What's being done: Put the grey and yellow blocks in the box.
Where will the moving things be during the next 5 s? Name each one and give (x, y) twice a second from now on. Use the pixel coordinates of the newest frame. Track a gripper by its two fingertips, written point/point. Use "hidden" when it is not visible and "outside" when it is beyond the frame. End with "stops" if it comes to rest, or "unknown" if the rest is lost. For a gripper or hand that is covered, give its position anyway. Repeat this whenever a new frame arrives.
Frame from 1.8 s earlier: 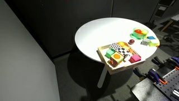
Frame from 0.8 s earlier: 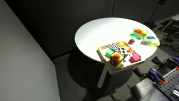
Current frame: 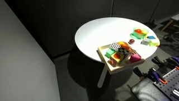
gripper: outside (173, 2)/(161, 3) (172, 3)/(161, 5) (172, 3)/(160, 5) (173, 8)/(161, 9) (168, 15)/(157, 17) (159, 19)/(150, 21) (157, 24)/(149, 26) (157, 25)/(148, 26) (157, 25)/(149, 26) (157, 27)/(148, 28)

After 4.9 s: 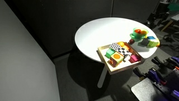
gripper: (158, 26)/(149, 27) (157, 30)/(148, 30) (157, 32)/(147, 32) (155, 33)/(145, 33) (153, 36)/(143, 35) (151, 38)/(141, 38) (153, 40)/(142, 40) (153, 42)/(143, 41) (153, 43)/(143, 42) stops

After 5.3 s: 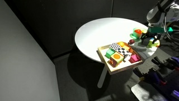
grey block: (145, 42) (145, 42) (145, 42) (145, 42) (145, 42) (145, 42) (145, 42) (144, 41) (142, 40) (141, 38) (138, 38)
gripper: (152, 44)/(142, 43) (151, 44)/(141, 43) (150, 44)/(140, 44) (150, 43)/(140, 43) (149, 42)/(140, 42) (150, 42)/(140, 41) (148, 42)/(142, 41) (147, 41)/(141, 41) (145, 40)/(139, 40) (145, 37)/(139, 37) (142, 37)/(136, 38)

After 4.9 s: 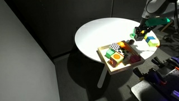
grey block: (139, 37) (136, 40) (132, 43) (131, 44) (129, 45) stops
gripper: (143, 37)/(137, 37) (139, 39)/(133, 41) (135, 43)/(130, 44) (132, 43)/(127, 46) (133, 42)/(125, 46) (133, 41)/(125, 45) (136, 37)/(128, 40) (145, 33)/(135, 35) (155, 32)/(144, 34) (159, 33)/(150, 36) (159, 34)/(150, 37)

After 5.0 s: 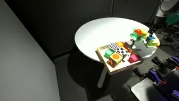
yellow block: (153, 43) (153, 43) (153, 43) (153, 43) (153, 43) (153, 43) (152, 43) (152, 43) (149, 42) (149, 40) (149, 40)
gripper: (159, 34)/(150, 37) (160, 35)/(151, 38) (161, 37)/(151, 38) (158, 39)/(149, 40) (158, 39)/(149, 41) (159, 41)/(149, 42) (159, 41)/(149, 43) (156, 43)/(150, 43) (153, 42)/(148, 43) (152, 39)/(147, 41) (151, 38)/(146, 40)

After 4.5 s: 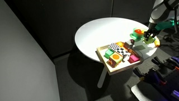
yellow block: (149, 40) (149, 40) (150, 41) (150, 44) (149, 47) (146, 50) (143, 52) (139, 53) (136, 53) stops
gripper: (152, 39)/(147, 41) (151, 38)/(146, 40) (153, 39)/(148, 42) (153, 41)/(149, 44) (152, 44)/(149, 47) (150, 47)/(146, 50) (145, 49)/(142, 53) (141, 50)/(138, 54) (139, 49)/(137, 54) (139, 47)/(135, 54) (136, 47)/(132, 53)

